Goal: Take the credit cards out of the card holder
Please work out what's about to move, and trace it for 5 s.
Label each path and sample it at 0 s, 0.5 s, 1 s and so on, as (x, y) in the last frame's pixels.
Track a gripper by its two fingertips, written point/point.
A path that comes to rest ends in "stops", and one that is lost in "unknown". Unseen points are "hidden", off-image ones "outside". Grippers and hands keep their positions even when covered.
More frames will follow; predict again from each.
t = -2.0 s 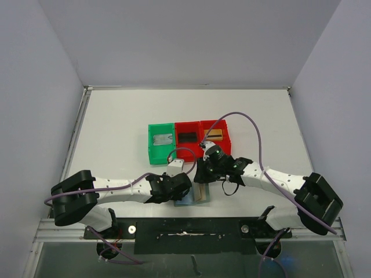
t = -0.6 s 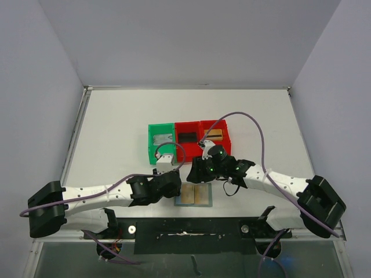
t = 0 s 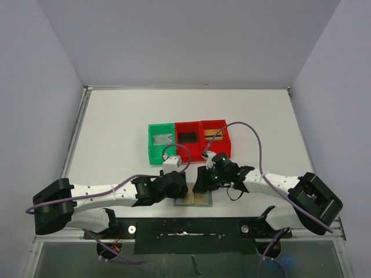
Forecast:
gold credit card: (187, 195) (187, 195) (188, 193) (189, 191) (190, 190) (191, 190) (192, 189) stops
robot's right gripper: (194, 190)/(198, 190) (191, 188)/(192, 188) (191, 185)/(191, 185) (193, 184)/(193, 184) (194, 183)/(194, 183) (195, 181)/(195, 181) (195, 181)/(195, 181) (195, 186)/(197, 185) stops

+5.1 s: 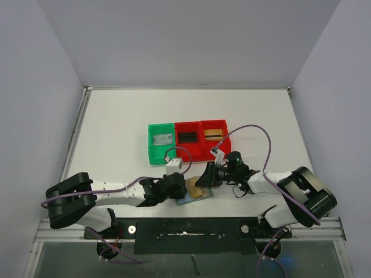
gold credit card: (194, 188) (194, 188) (194, 187) (199, 182) (209, 171) (223, 164) (227, 156) (227, 140) (220, 137) (213, 134) (213, 135)
robot's left gripper: (184, 190)/(186, 191) (184, 190)/(186, 191) (184, 191)/(185, 191) (178, 190)/(180, 191) (189, 185)/(196, 186) (185, 189)/(190, 189) (173, 185)/(180, 185) (158, 169)/(170, 169) (146, 162)/(161, 161) (142, 161)/(157, 159) (140, 162)/(155, 161)
robot's right gripper: (195, 184)/(197, 184) (195, 186)/(196, 186) (194, 186)/(194, 186) (200, 180)/(200, 180) (211, 168)/(211, 168) (224, 165)/(224, 165) (229, 158)/(229, 158) (232, 140)/(232, 140) (220, 133)/(220, 133) (218, 130)/(218, 130) (216, 128)/(216, 128)

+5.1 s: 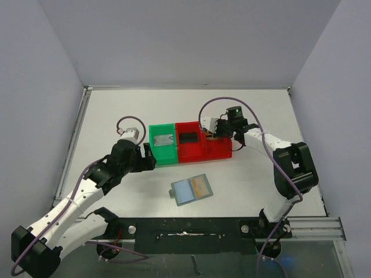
robot's left gripper: (140, 162)/(155, 160) (139, 161)/(155, 160) (139, 161)/(155, 160) (140, 162)/(156, 161) (142, 163)/(157, 162) (142, 162)/(157, 161) (142, 162)/(157, 161) (141, 162)/(156, 161) (142, 162)/(157, 161) (146, 163)/(161, 161) (166, 175)/(177, 173)
robot's right gripper: (216, 128)/(216, 128) (214, 131)/(214, 129) (215, 135)/(215, 130) (214, 134)/(215, 128) (212, 129)/(214, 125) (216, 130)/(216, 130) (215, 138)/(215, 138) (213, 143)/(213, 143) (212, 137)/(213, 137) (212, 133)/(217, 134) (211, 153)/(218, 154)

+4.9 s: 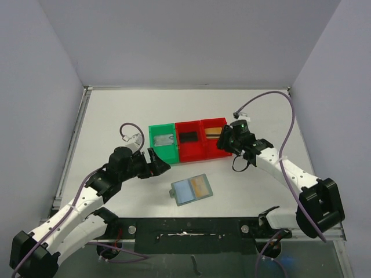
robot's left gripper: (158, 169)/(170, 167) (179, 182)/(190, 181) (186, 184)/(195, 183) (189, 187)/(197, 186) (191, 188)/(196, 187) (192, 187)/(194, 186) (192, 187)/(192, 187) (187, 188)/(187, 188) (186, 189)/(189, 188) (176, 188)/(182, 188) (175, 192)/(178, 192)
robot's right gripper: (217, 144)/(225, 146) (207, 169)/(214, 169) (203, 177)/(207, 176) (201, 180)/(204, 179) (203, 185)/(205, 185) (202, 185)/(204, 184) (203, 185)/(204, 184) (202, 185)/(205, 185) (203, 185)/(206, 184) (203, 185)/(204, 185) (201, 184)/(202, 184)

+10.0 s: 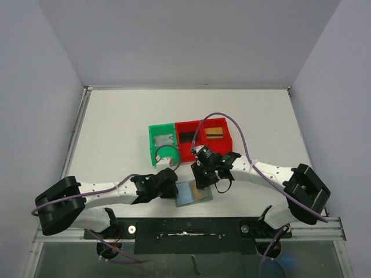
grey-green card holder: (194, 192) (194, 193) (194, 193) (194, 193) (193, 193) (193, 193) (193, 193) (193, 193) (193, 190) (187, 188) (184, 186)
robot's left gripper: (176, 192)/(178, 192) (176, 191)/(178, 191) (176, 191)/(178, 191) (176, 191)/(178, 191) (176, 192)/(177, 192) (176, 192)/(178, 192) (176, 192)/(178, 192) (176, 192)/(178, 192) (176, 191)/(178, 191) (173, 189)/(176, 189) (169, 188)/(172, 188)
robot's right gripper: (198, 187)/(202, 185) (197, 189)/(201, 187) (196, 186)/(206, 182) (197, 188)/(205, 185) (200, 185)/(201, 185) (192, 183)/(196, 182) (195, 187)/(199, 186) (196, 186)/(196, 186) (188, 184)/(188, 184) (177, 185)/(180, 183) (169, 180)/(172, 178)

